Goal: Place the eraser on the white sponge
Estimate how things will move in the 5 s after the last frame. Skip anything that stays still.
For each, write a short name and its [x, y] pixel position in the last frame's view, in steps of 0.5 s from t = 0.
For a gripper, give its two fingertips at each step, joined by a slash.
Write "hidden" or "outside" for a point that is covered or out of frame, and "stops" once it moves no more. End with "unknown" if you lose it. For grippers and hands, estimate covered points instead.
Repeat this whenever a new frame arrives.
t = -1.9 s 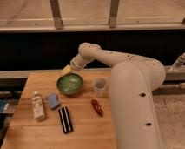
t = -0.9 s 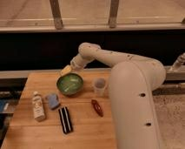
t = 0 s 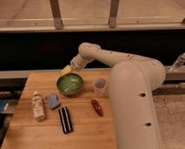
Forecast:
robot's right gripper: [62, 76]/[76, 71] [64, 79]/[78, 72] [67, 85]/[82, 78] [63, 95]/[79, 87] [61, 105]/[76, 96] [60, 107]/[75, 98] [57, 111]/[73, 101] [57, 115]/[73, 105] [56, 120]/[72, 110] [54, 123]/[70, 114] [57, 122]/[69, 115]

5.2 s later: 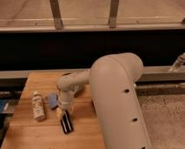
black eraser with white stripes: [66, 121] [61, 123] [60, 123] [62, 118] [61, 111] [60, 103] [59, 99] [57, 97] [55, 97] [53, 100] [53, 100]
robot's right gripper: [59, 121]/[67, 116] [61, 119]/[62, 118] [61, 119]/[62, 118] [63, 113]/[64, 113] [65, 103]/[66, 102] [62, 98]/[63, 98] [59, 95]/[60, 94] [57, 93]/[58, 93] [54, 94]/[55, 93] [52, 96]/[53, 96] [48, 101]/[55, 94]

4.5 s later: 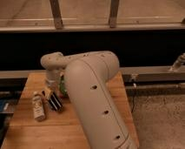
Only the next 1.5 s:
robot's right gripper: [52, 96]/[53, 96] [48, 101]/[55, 94] [47, 102]/[57, 93] [47, 102]/[57, 93]

